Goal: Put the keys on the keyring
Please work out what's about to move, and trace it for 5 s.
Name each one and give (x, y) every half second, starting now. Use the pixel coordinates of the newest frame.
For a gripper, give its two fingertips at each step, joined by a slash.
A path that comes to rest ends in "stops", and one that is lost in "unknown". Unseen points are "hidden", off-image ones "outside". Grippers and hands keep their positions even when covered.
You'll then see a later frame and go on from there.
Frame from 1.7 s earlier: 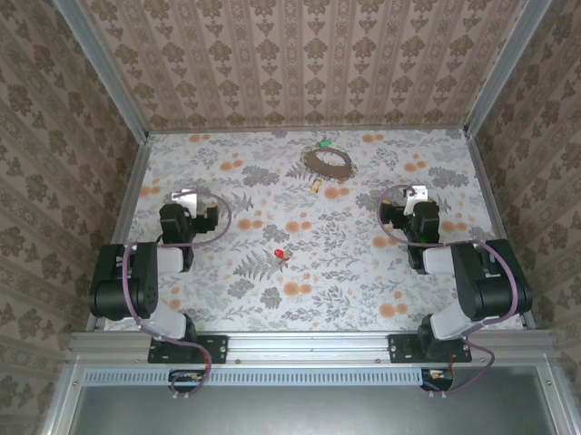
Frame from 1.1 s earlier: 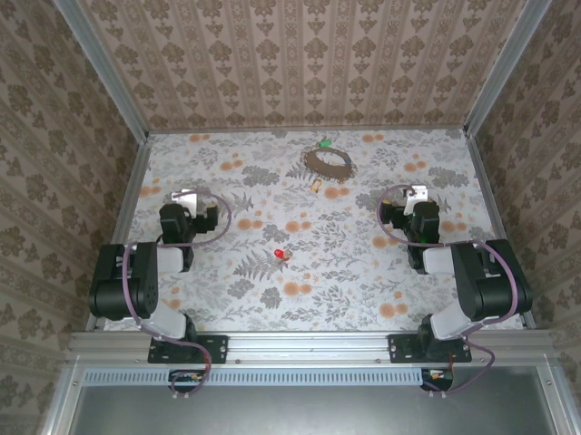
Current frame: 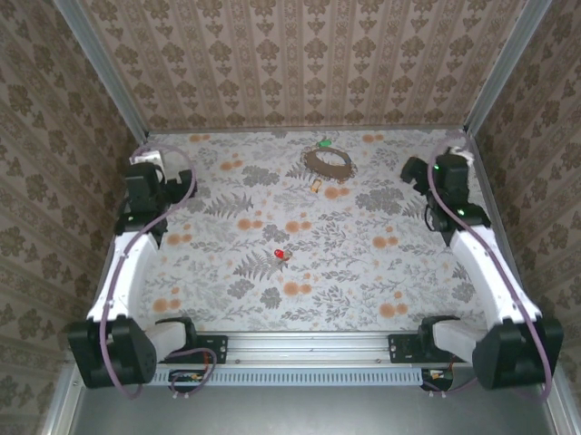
oval metal keyring plate with tagged keys: (328, 164) (328, 164) (328, 164) (328, 164) (330, 169) (344, 192) (359, 220) (370, 241) stops
robot's left gripper: (151, 183)/(185, 175) (196, 208)/(228, 209) (203, 209)/(235, 212) (209, 210)/(240, 214) (210, 212)/(241, 215) (210, 212)/(241, 215) (222, 223)/(252, 224) (244, 238)/(272, 240) (250, 252)/(276, 252) (241, 258)/(262, 246) (232, 260)/(250, 245)
robot's right gripper: (414, 165)/(445, 182) (355, 174)/(373, 181) (346, 174)/(362, 178) (347, 170)/(355, 172) (347, 173)/(352, 174) (351, 182)/(351, 183) (368, 241)/(369, 242) (381, 253)/(392, 255) (337, 251)/(347, 254) (297, 251)/(306, 253) (287, 253)/(292, 254)

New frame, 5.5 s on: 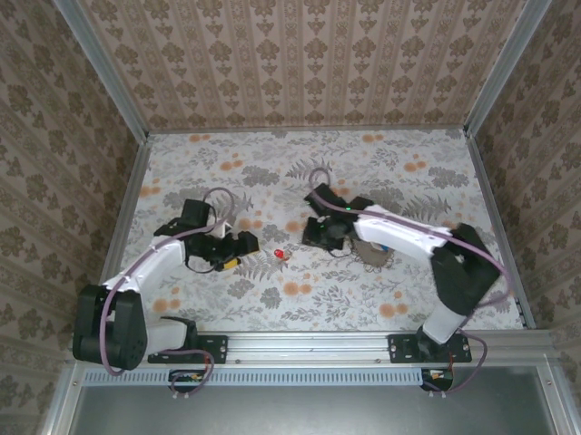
robot's left gripper: (241, 261)/(259, 250) (256, 254)/(275, 250) (258, 253)/(279, 253) (259, 253)/(282, 254) stops
robot's right gripper: (307, 242)/(315, 244) (365, 250)/(369, 253) (364, 257)/(367, 261) (360, 253)/(364, 258) (360, 255)/(364, 260) (357, 258)/(361, 262) stops

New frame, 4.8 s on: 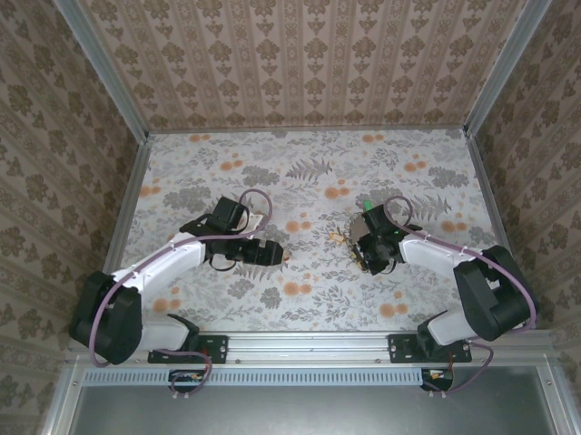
oval metal keyring plate with tagged keys: (370, 241) (370, 239) (370, 239) (370, 240) (367, 241) (364, 242) (361, 245) (359, 247) (358, 247) (358, 247) (333, 250)
robot's left gripper: (258, 255)/(281, 258) (258, 255)/(280, 258) (258, 255)/(280, 259) (262, 253)/(284, 259) (302, 247)/(311, 273) (340, 246)/(342, 258) (350, 245)/(354, 258) (346, 251)/(349, 264) (347, 251)/(350, 260) (350, 256)/(350, 257) (338, 234)/(338, 235)
robot's right gripper: (356, 257)/(359, 262) (356, 249)/(358, 253) (356, 251)/(357, 255) (357, 253)/(357, 254) (358, 250)/(359, 251) (362, 251)/(362, 252) (359, 256)/(359, 256) (357, 254)/(357, 255) (355, 256)/(355, 256) (354, 252)/(355, 256) (365, 229)/(371, 233)

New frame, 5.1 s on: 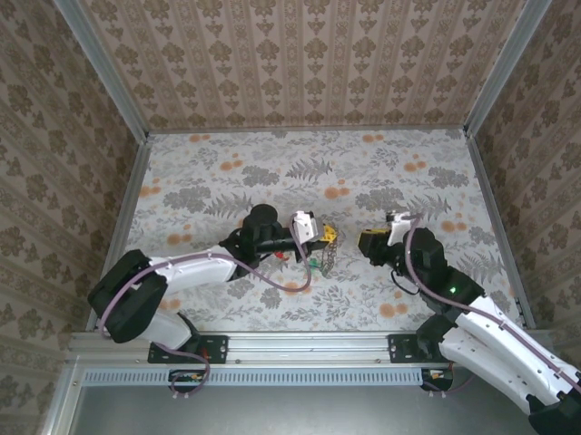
oval metal keyring plate with tagged keys: (328, 250) (336, 269) (330, 275) (330, 269) (333, 267) (337, 267) (342, 266) (347, 264) stops
robot's left gripper: (335, 236)/(335, 236) (332, 248)/(332, 248) (333, 250)/(333, 251) (333, 252)/(333, 252) (333, 239)/(333, 255) (314, 238)/(316, 261) (250, 237)/(270, 239) (273, 256)/(284, 259) (285, 255)/(295, 260) (287, 256)/(291, 259) (289, 259)/(292, 261)
robot's right gripper: (359, 233)/(366, 232) (338, 258)/(341, 249) (333, 256)/(335, 249) (334, 254)/(335, 248) (334, 251)/(334, 251) (342, 251)/(342, 251) (351, 254)/(351, 254) (352, 255)/(352, 254) (355, 249)/(355, 248) stops

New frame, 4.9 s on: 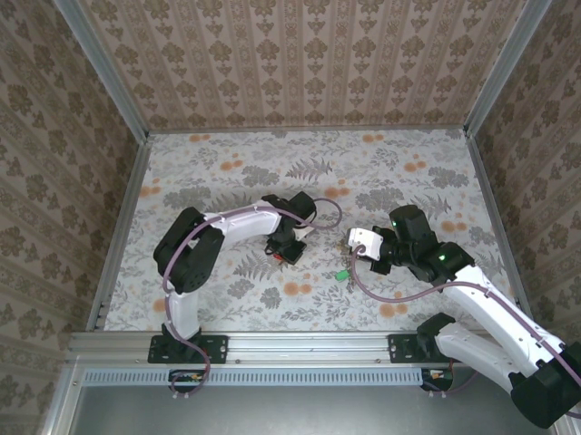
oval metal keyring plate with tagged keys: (350, 264) (345, 271) (335, 274) (324, 275) (315, 277) (314, 280) (314, 279) (315, 278) (322, 273) (331, 265) (332, 262)
key with red tag: (280, 258) hidden hidden hidden (312, 252) (315, 249) (316, 248) (316, 250) (316, 248) (317, 245) (313, 243)
robot's left gripper: (288, 259)/(292, 261) (291, 257)/(292, 257) (308, 247)/(308, 247) (310, 255)/(310, 255) (307, 250)/(307, 250) (311, 252)/(311, 253) (313, 255)/(313, 256) (314, 257)/(314, 257) (314, 257)/(314, 257) (317, 252)/(317, 252) (318, 252)/(318, 252)
robot's right gripper: (354, 249)/(354, 249) (352, 254)/(352, 253) (340, 259)/(340, 258) (328, 263)/(328, 262) (326, 262)/(326, 261) (322, 266)/(322, 265) (320, 263)/(320, 263) (320, 263)/(320, 262) (322, 252)/(322, 252) (325, 247)/(325, 247) (330, 239)/(330, 239)

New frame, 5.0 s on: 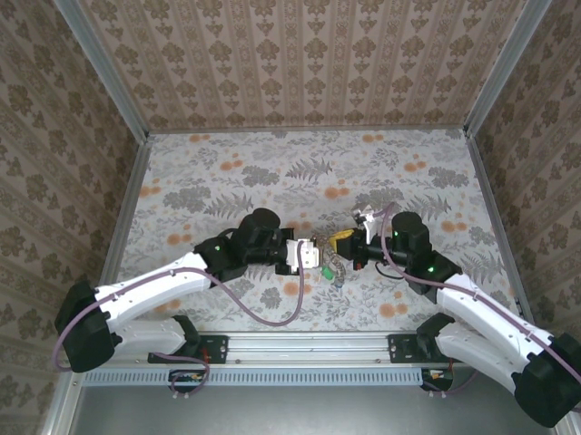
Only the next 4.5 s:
oval metal keyring plate with tagged keys: (332, 262) (333, 269) (326, 271) (309, 271) (304, 275) stops
key with red tag: (314, 243) (304, 237) (300, 246) (269, 251) (245, 250) (235, 255) stops
robot's left gripper: (318, 252)/(318, 252) (305, 239)/(305, 239) (300, 237)/(300, 237) (269, 249)/(269, 249) (238, 242)/(238, 242) (236, 252)/(239, 255) (228, 233)/(241, 239) (207, 243)/(220, 239) (211, 249)/(223, 244) (213, 247)/(225, 243)
robot's right gripper: (330, 240)/(330, 239) (336, 250)/(336, 250) (334, 251)/(334, 251) (333, 251)/(333, 250) (315, 272)/(317, 260) (282, 288)/(282, 277) (279, 297)/(275, 285) (270, 289)/(267, 279) (280, 294)/(276, 285) (284, 296)/(284, 295)

